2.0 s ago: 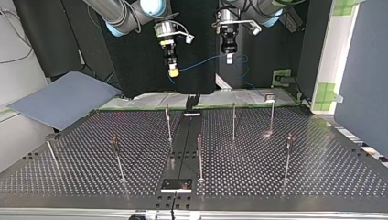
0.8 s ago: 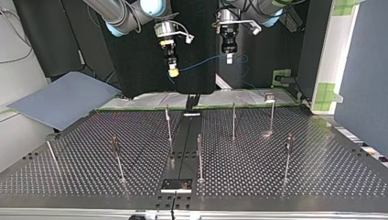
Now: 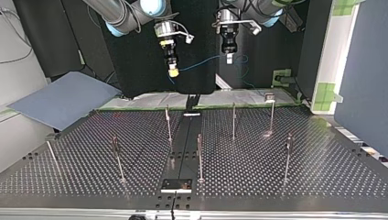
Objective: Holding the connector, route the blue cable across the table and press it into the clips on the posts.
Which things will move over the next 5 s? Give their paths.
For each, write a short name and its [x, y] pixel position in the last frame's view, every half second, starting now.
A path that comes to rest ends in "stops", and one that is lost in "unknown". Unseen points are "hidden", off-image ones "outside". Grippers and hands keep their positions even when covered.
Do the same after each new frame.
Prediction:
blue cable with connector: [217, 58] [217, 58] [217, 58] [217, 58] [217, 58] [218, 57] [219, 56] [221, 55] [222, 57] [222, 58] [229, 73]
robot's left gripper: [229, 62] [229, 62] [229, 62] [229, 62] [229, 62] [229, 63] [229, 63] [233, 60] [234, 58] [234, 64] [246, 77]
robot's right gripper: [175, 73] [175, 73] [175, 73] [175, 73] [175, 73] [175, 73] [179, 65] [179, 65] [179, 65] [183, 72] [190, 87]

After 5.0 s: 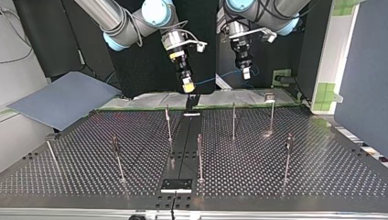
blue cable with connector: [229, 73] [237, 77] [243, 83] [248, 89] [252, 99] [256, 111] [258, 116] [261, 122] [263, 127] [266, 131] [266, 134]
robot's left gripper: [246, 77] [264, 78] [266, 82] [275, 93] [283, 106] [287, 114] [295, 122] [302, 128] [302, 135] [308, 141] [310, 145]
robot's right gripper: [190, 87] [200, 96] [211, 99] [216, 107] [221, 113] [227, 123] [232, 127] [236, 130] [237, 134] [235, 135] [235, 139]

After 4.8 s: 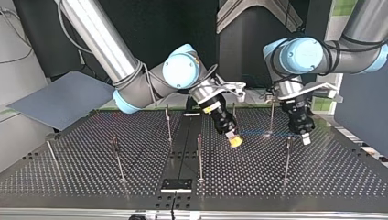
robot's left gripper: [307, 143] [314, 151] [311, 158] [307, 158] [310, 149] [309, 134] [306, 123] [292, 117] [277, 120] [271, 130] [268, 142]
robot's right gripper: [236, 138] [232, 141] [228, 143] [223, 145] [223, 144] [220, 145] stops

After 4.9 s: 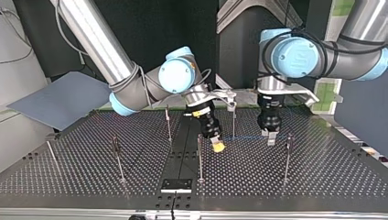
blue cable with connector: [262, 137] [262, 138] [262, 138] [261, 132] [261, 122] [261, 111] [262, 99] [262, 102] [262, 108] stops
robot's left gripper: [268, 140] [264, 149] [270, 149] [270, 142] [262, 124] [252, 104] [248, 85] [246, 91] [250, 100] [246, 106] [247, 108]
robot's right gripper: [219, 143] [219, 143] [219, 143] [219, 139] [215, 126] [209, 112] [206, 103] [207, 100] [209, 104] [207, 106] [202, 109]

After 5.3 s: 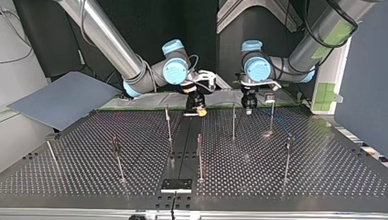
blue cable with connector: [259, 111] [258, 109] [258, 113] [257, 118] [254, 119] [253, 115] [252, 110] stops
robot's left gripper: [249, 113] [247, 109] [249, 120] [255, 127] [255, 127] [254, 120] [246, 104] [234, 95] [220, 99] [219, 105] [217, 111]
robot's right gripper: [202, 109] [204, 114] [202, 114] [197, 117] [193, 120] [188, 121] stops

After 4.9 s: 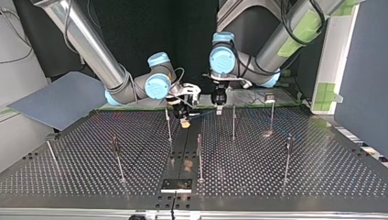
blue cable with connector: [252, 110] [252, 110] [252, 110] [252, 110] [251, 110] [248, 110] [244, 110] [237, 112] [231, 117] [232, 120] [233, 122]
robot's left gripper: [217, 110] [215, 113] [216, 115] [217, 113] [213, 114] [215, 115] [216, 115] [212, 122] [212, 133] [218, 137] [217, 143]
robot's right gripper: [186, 121] [186, 121] [186, 121] [186, 121] [184, 122] [179, 125] [171, 123] [163, 128] [152, 133] [160, 131] [163, 132]

